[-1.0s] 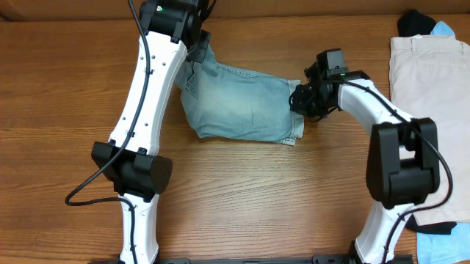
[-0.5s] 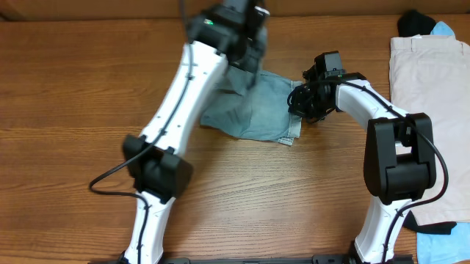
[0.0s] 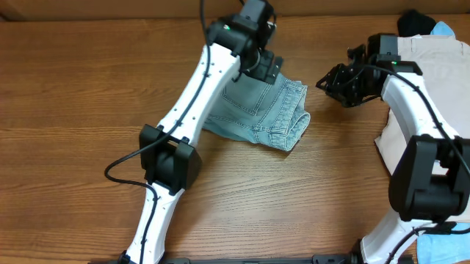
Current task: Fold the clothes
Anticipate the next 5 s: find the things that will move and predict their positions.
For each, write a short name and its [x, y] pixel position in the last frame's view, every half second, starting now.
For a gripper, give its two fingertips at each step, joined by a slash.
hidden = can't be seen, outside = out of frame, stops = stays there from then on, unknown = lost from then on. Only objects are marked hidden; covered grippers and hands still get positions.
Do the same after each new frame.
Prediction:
light blue denim shorts: [254, 105] [254, 105] [251, 97] [150, 82] [65, 85] [54, 87] stops
robot's left gripper: [242, 64]/[275, 74] [276, 95]/[289, 125] [272, 100]/[286, 126] [149, 63]/[177, 67] [62, 72]/[87, 55] [54, 94]/[84, 76] [91, 63]/[126, 53] [123, 36]/[163, 32] stops
robot's right gripper: [317, 86]/[326, 92] [356, 90]/[368, 102] [355, 94]/[367, 105] [354, 94]/[366, 106] [344, 93]/[357, 104] [341, 93]/[355, 104] [348, 91]/[376, 109] [371, 109]/[409, 126] [371, 93]/[411, 103] [338, 153]/[374, 153] [343, 150]/[380, 151]

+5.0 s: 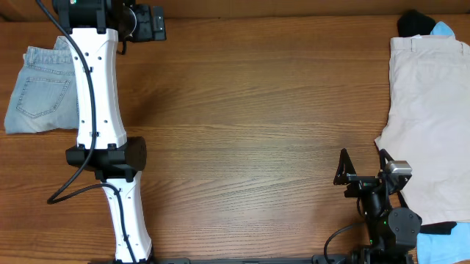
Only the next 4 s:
robot's left gripper: [122, 36]/[161, 31] [122, 36]/[161, 31] [104, 40]/[149, 36] [118, 134]/[158, 133] [115, 159]/[155, 154] stops

